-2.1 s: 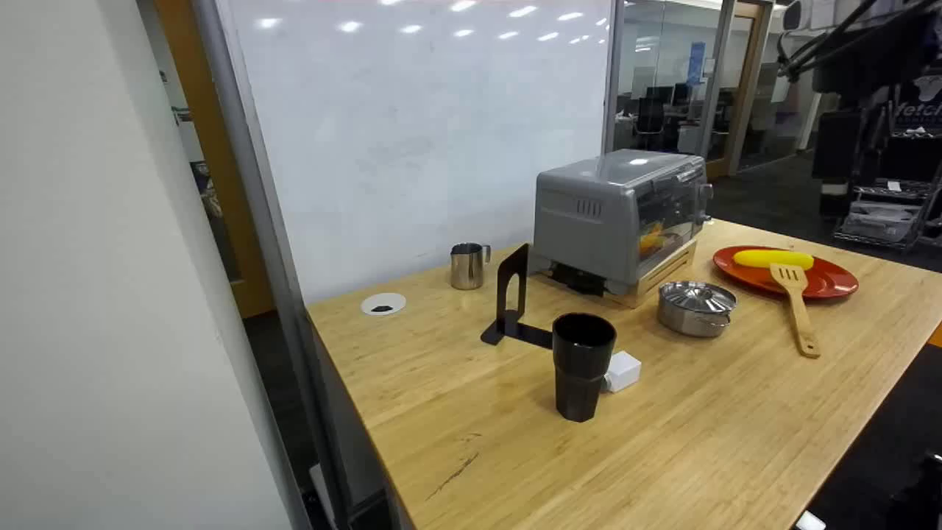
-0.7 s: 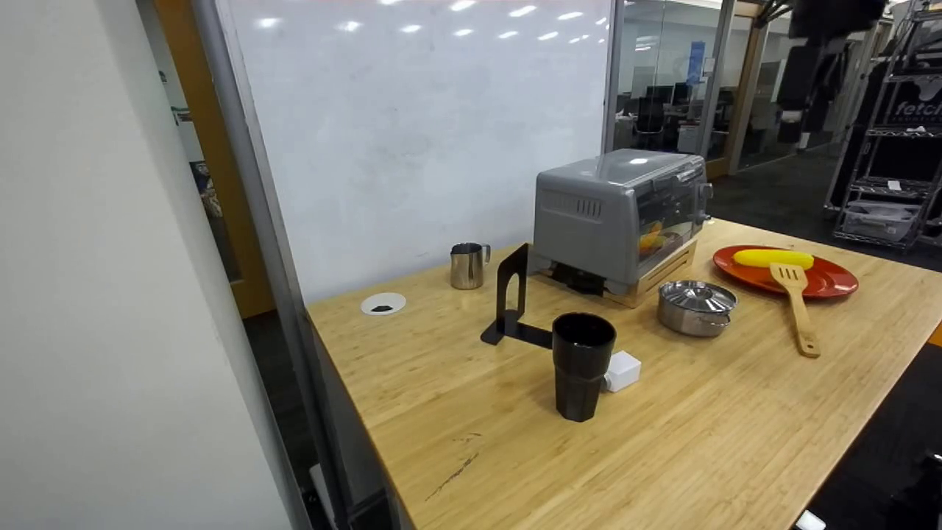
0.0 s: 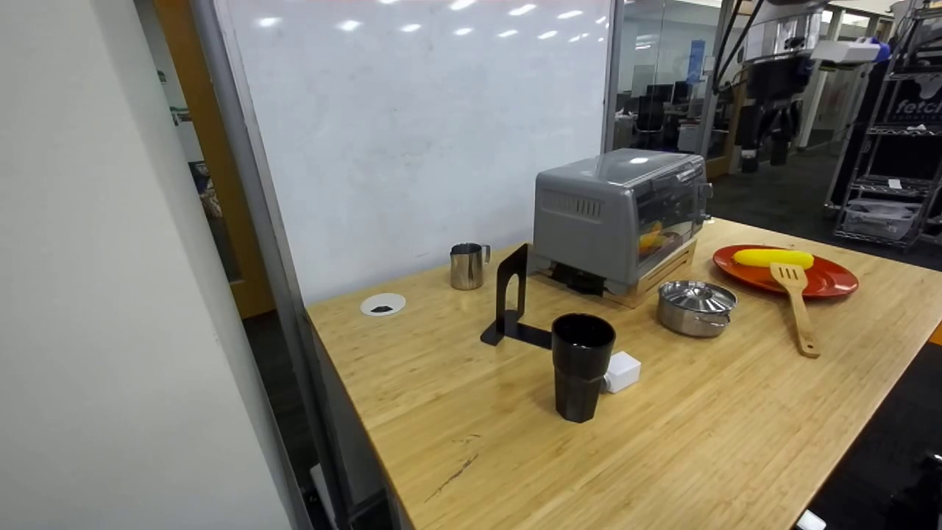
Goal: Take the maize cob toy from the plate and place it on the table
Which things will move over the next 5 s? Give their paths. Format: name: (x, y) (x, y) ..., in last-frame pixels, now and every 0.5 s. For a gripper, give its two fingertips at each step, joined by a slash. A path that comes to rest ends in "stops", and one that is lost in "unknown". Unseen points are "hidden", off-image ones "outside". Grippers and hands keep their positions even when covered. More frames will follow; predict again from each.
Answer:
gripper: (776, 166)/(751, 173) (771, 172)/(744, 180) (771, 172)/(744, 179) (772, 172)/(744, 179) (772, 172)/(744, 179) (772, 172)/(744, 179) (772, 172)/(744, 179) (771, 172)/(744, 179) (768, 173)/(739, 179) (768, 179)/(741, 185) (776, 193)/(759, 198)

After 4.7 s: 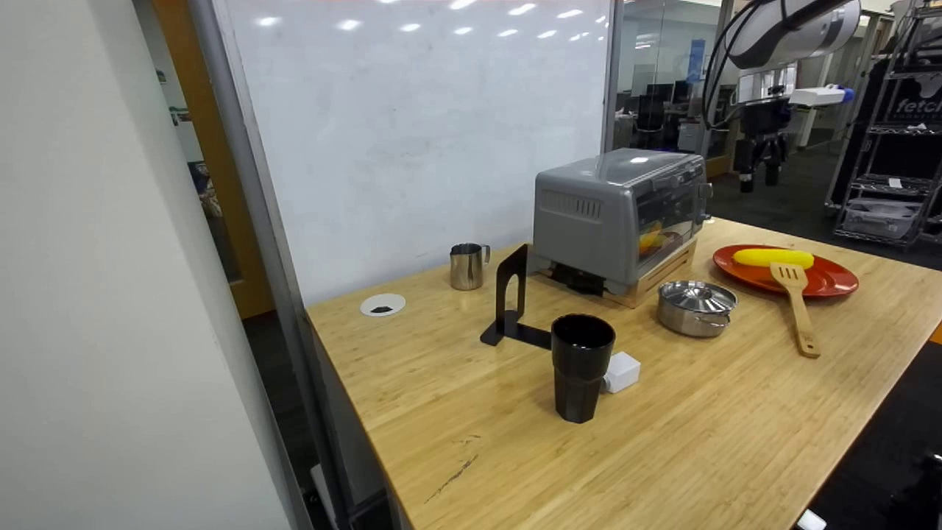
gripper: (770, 186)/(749, 193) (775, 193)/(758, 198) (774, 192)/(757, 198) (775, 192)/(757, 198) (775, 192)/(757, 198) (775, 192)/(757, 198) (775, 192)/(758, 198) (769, 203)/(759, 208) (780, 205)/(781, 213) (781, 221)/(787, 232) (782, 228)/(789, 239)

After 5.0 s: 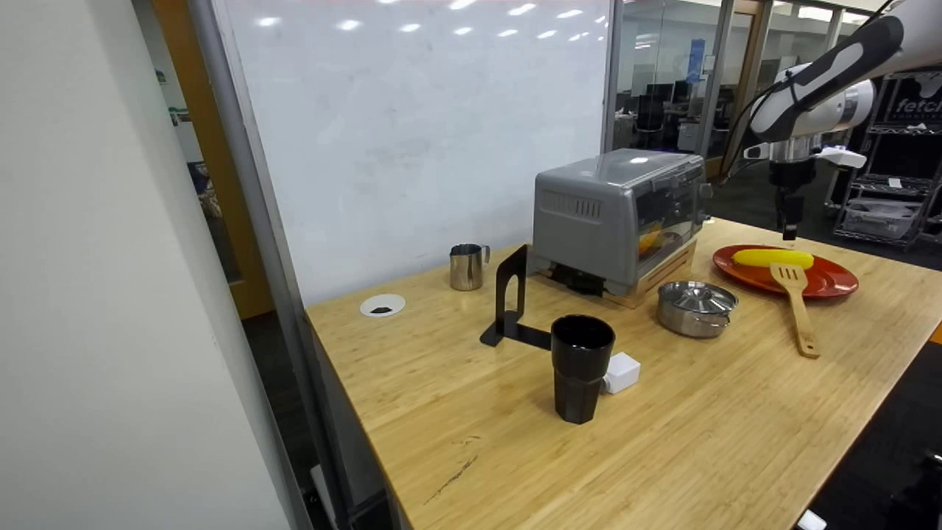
yellow maize cob toy: (773, 258) (773, 258) (773, 258) (773, 258) (773, 258) (773, 258) (765, 241) (755, 213) (779, 205) (812, 215) (804, 251)
gripper: (782, 228)/(789, 239) (781, 235)/(788, 246) (777, 252)/(785, 263) (770, 246)/(777, 259) (768, 247)/(776, 260) (767, 256)/(773, 265) (760, 249)/(761, 254) (750, 211)/(749, 217) (772, 208)/(771, 214) (807, 216)/(806, 222) (813, 253)/(812, 258)

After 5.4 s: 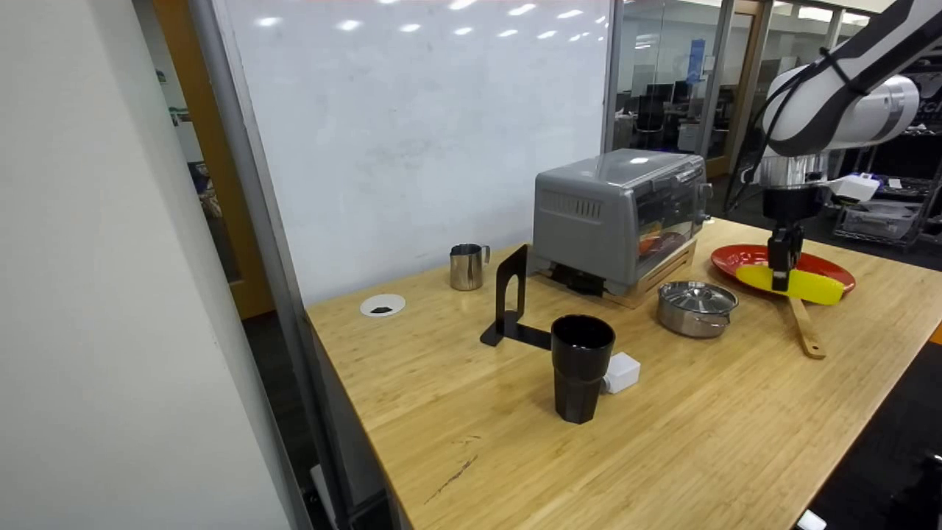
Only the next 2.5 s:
yellow maize cob toy: (790, 284) (743, 298) (746, 302) (752, 305) (757, 308) (760, 308)
gripper: (784, 284)/(780, 289) (740, 298)/(728, 300) (733, 289)/(719, 291) (754, 294)/(738, 297) (763, 298)/(732, 303) (789, 254)/(751, 265)

